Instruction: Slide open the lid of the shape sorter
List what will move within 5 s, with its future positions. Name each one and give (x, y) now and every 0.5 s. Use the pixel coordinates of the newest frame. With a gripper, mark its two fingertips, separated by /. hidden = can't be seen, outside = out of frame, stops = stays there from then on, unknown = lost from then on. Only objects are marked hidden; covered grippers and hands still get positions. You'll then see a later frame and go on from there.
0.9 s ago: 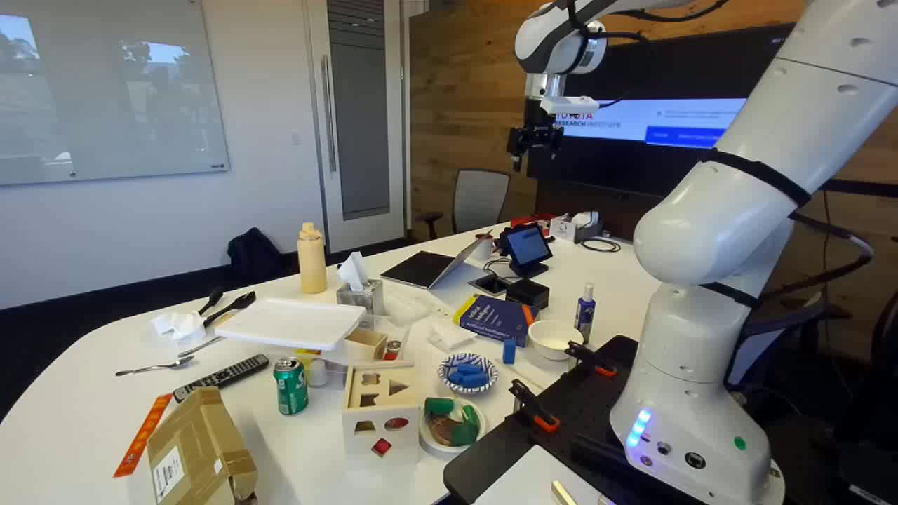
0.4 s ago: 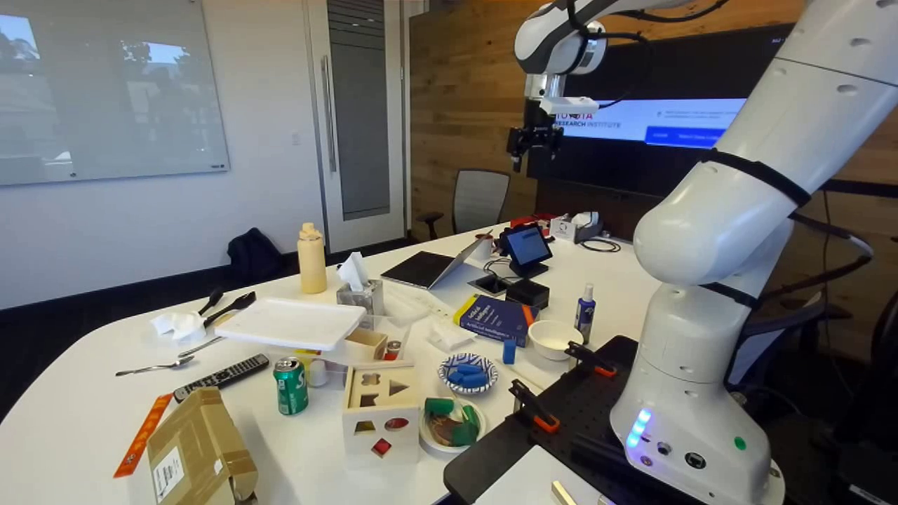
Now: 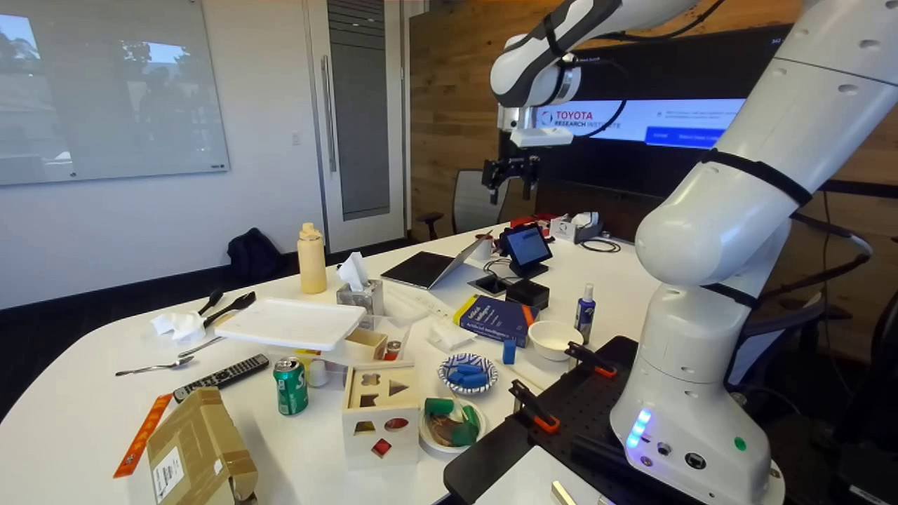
gripper: (524, 198)/(495, 202) (473, 258)/(440, 266) (452, 318)/(415, 331) (443, 364)/(404, 379) (418, 365)/(381, 381) (407, 363)/(370, 380) (401, 369)/(363, 388) (408, 362)/(370, 380) (412, 361)/(375, 378) (408, 364)/(370, 382) (402, 369)/(364, 388)

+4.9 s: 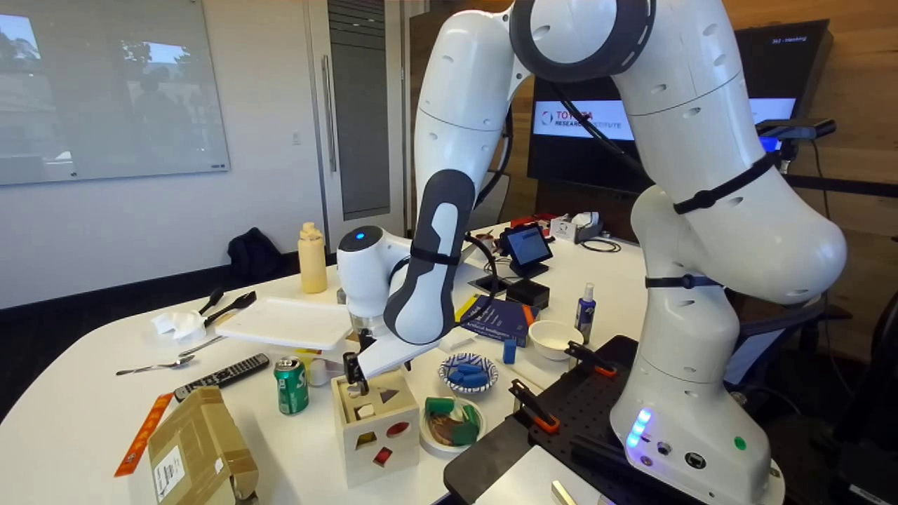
wooden lid with shape cutouts: (377, 396) (377, 396) (377, 396) (377, 395) (376, 393) (376, 392) (380, 391) (392, 389) (402, 387) (411, 386) (418, 385)
gripper: (404, 367)/(366, 386) (399, 372)/(360, 393) (398, 364)/(360, 384) (399, 365)/(361, 385) (396, 362)/(359, 382) (396, 363)/(359, 381) (405, 370)/(367, 391) (418, 360)/(381, 379) (424, 358)/(388, 377) (432, 357)/(397, 376) (443, 356)/(407, 375)

